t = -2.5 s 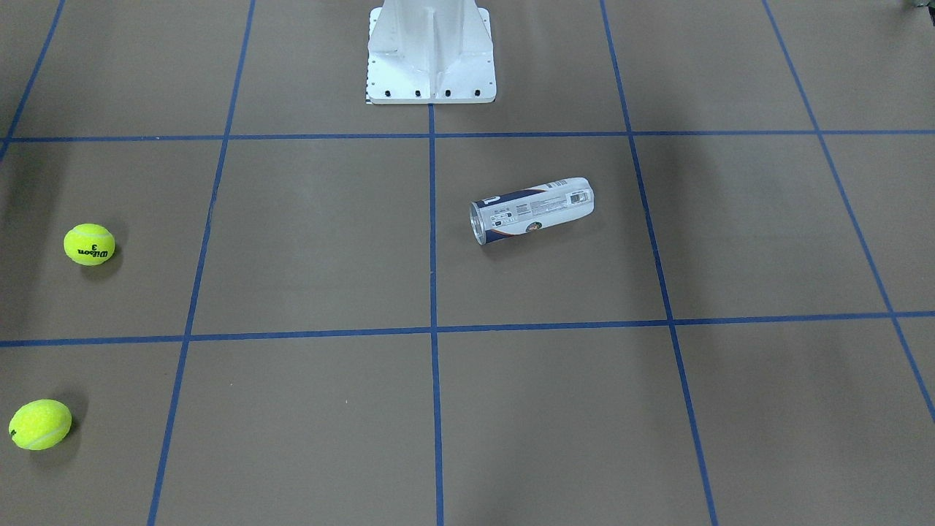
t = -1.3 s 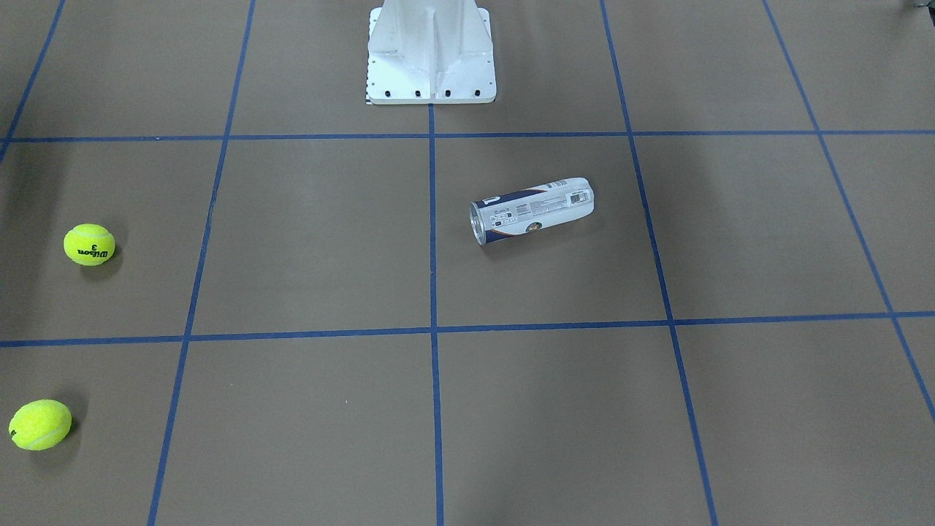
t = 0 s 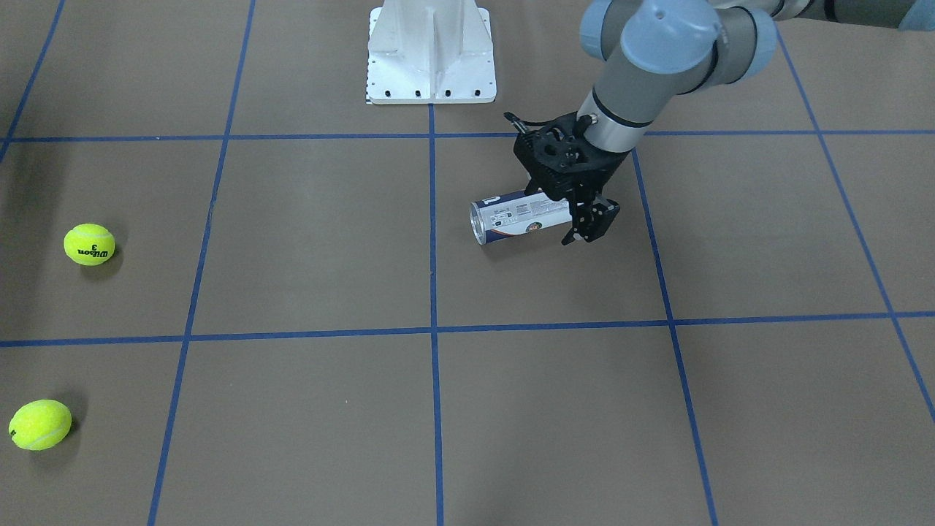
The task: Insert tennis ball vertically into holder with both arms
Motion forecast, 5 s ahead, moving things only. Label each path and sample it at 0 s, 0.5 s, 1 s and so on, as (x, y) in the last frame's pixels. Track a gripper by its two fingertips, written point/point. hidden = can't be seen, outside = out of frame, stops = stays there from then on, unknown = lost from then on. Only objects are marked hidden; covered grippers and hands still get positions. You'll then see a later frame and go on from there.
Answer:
robot's left gripper: (568, 239)/(534, 194) (515, 227)/(489, 186) (494, 235)/(471, 196) (486, 238)/(464, 199) (483, 234)/(462, 196) (484, 234)/(464, 197) (488, 238)/(467, 201) (488, 239)/(468, 202) (487, 239)/(467, 203) (482, 235)/(465, 204) (483, 231)/(460, 199)

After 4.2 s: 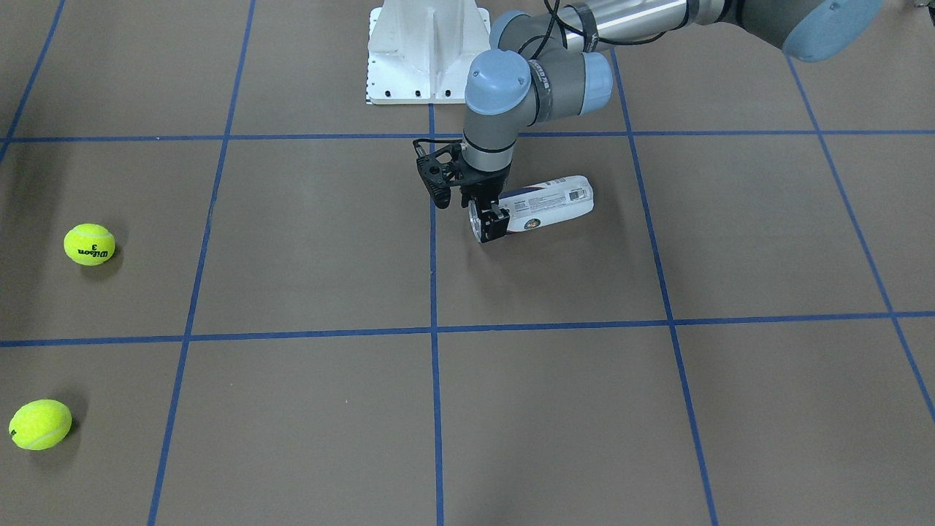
clear tennis ball can: (532, 207) (532, 206) (531, 205) (509, 218) (486, 231) (468, 242) (468, 249) (459, 251) (449, 254) (445, 253) (442, 252)
robot's left gripper: (485, 238)/(467, 204) (480, 234)/(462, 202) (491, 231)/(460, 198) (487, 219)/(436, 183) (498, 224)/(436, 189) (493, 239)/(436, 209) (494, 238)/(440, 213) (468, 226)/(417, 202) (471, 245)/(419, 224) (468, 251)/(418, 230) (461, 246)/(412, 225)

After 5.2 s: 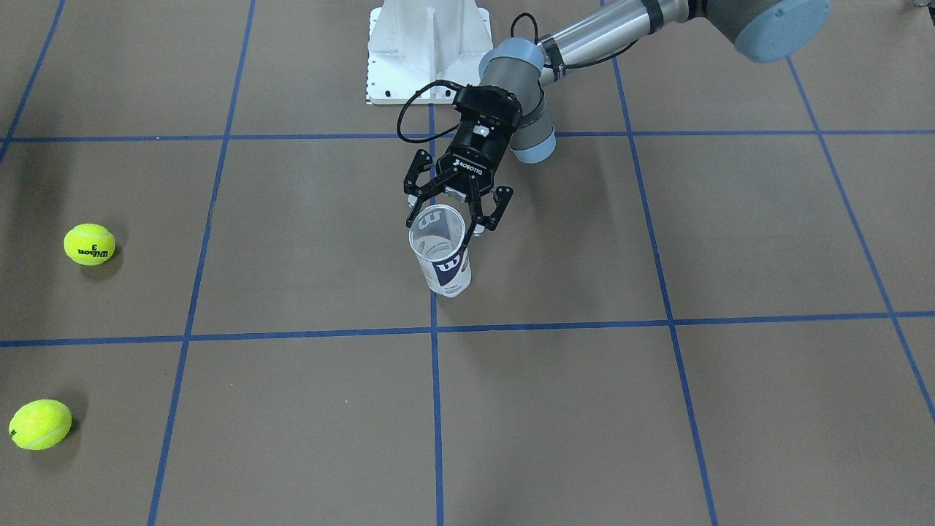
robot's left gripper: (460, 245)/(412, 225) (462, 246)/(411, 224) (467, 242)/(408, 217) (465, 220)/(402, 190) (506, 175)/(440, 147) (511, 163)/(455, 132) (531, 169)/(481, 139) (519, 205)/(470, 182) (512, 209)/(464, 186) stops
robot's right gripper: outside outside outside outside outside outside outside outside (17, 254)/outside (90, 247)/(37, 250) (104, 243)/(51, 246)

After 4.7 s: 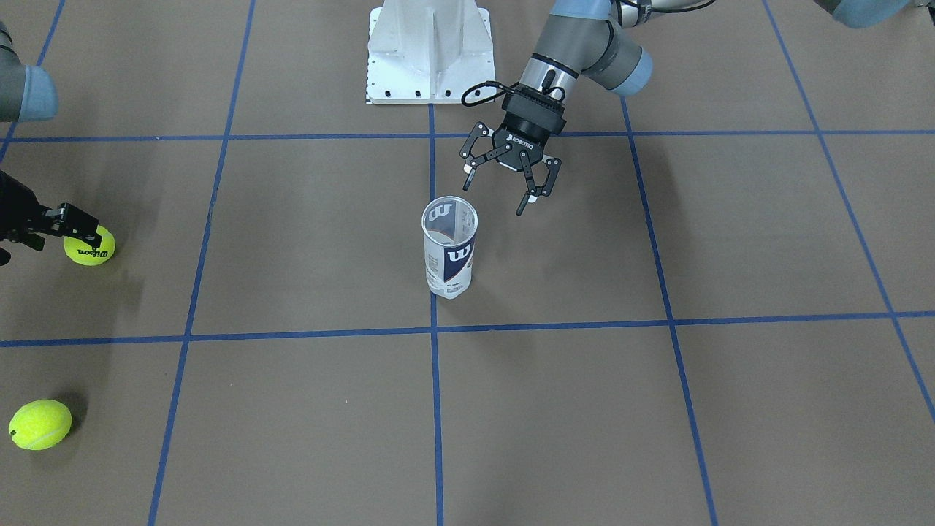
yellow tennis ball with logo: (89, 244) (87, 245) (89, 247) (98, 254) (107, 260) (133, 255) (160, 248) (186, 243) (211, 237) (243, 224) (275, 211)
robot's left gripper: (515, 213)/(467, 190) (516, 215)/(468, 193) (517, 216)/(469, 194) (517, 216)/(469, 194) (511, 228)/(463, 208) (502, 242)/(453, 221) (489, 242)/(440, 220) (482, 254)/(433, 233) (478, 262)/(429, 242) (472, 272)/(422, 252) (470, 275)/(423, 256)
robot's right gripper: (97, 245)/(44, 248) (108, 242)/(55, 246) (113, 245)/(70, 248) (116, 248)/(78, 253) (130, 256)/(93, 264) (165, 248)/(125, 257) (188, 243)/(146, 253) (214, 238)/(171, 249) (244, 230)/(201, 240) (266, 219)/(223, 230) (302, 206)/(259, 218)

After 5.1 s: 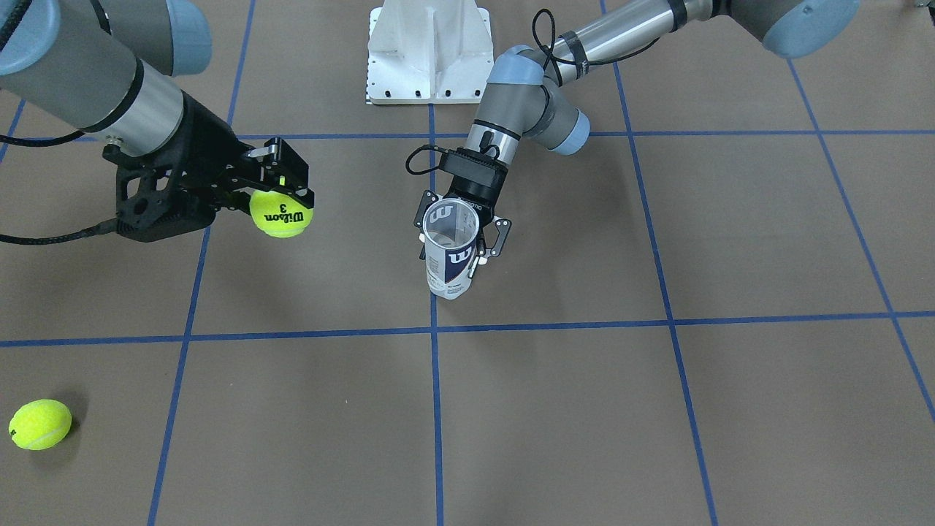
yellow tennis ball with logo: (280, 209) (336, 211) (391, 213) (436, 215) (434, 217) (437, 239) (439, 262) (441, 279) stops
robot's left gripper: (469, 275)/(424, 257) (462, 277)/(426, 262) (456, 276)/(421, 262) stops
robot's right gripper: (314, 202)/(270, 214) (388, 192)/(342, 204) (449, 203)/(401, 214) (466, 208)/(419, 218) (461, 209)/(415, 218) (465, 203)/(401, 214) (465, 199)/(399, 210) (437, 219)/(369, 227) (398, 244)/(330, 250) (228, 322)/(156, 337) (60, 385)/outside

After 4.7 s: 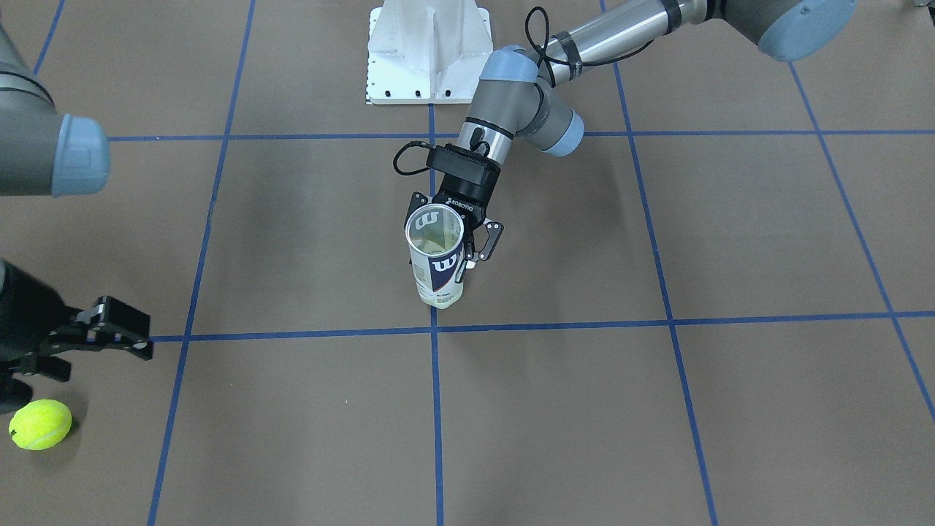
plain yellow tennis ball: (41, 424) (41, 424) (41, 424) (41, 424) (41, 424) (56, 421) (133, 409) (211, 397) (360, 283) (405, 249) (422, 238)
robot's right gripper: (159, 351)/(83, 372) (42, 388)/outside (41, 391)/outside (57, 391)/outside (68, 398)/(1, 431) (72, 411)/(14, 440) (90, 435)/(39, 460) (226, 397)/(176, 410) (406, 274)/(352, 283) (473, 210)/(421, 218) (464, 221)/(416, 227)

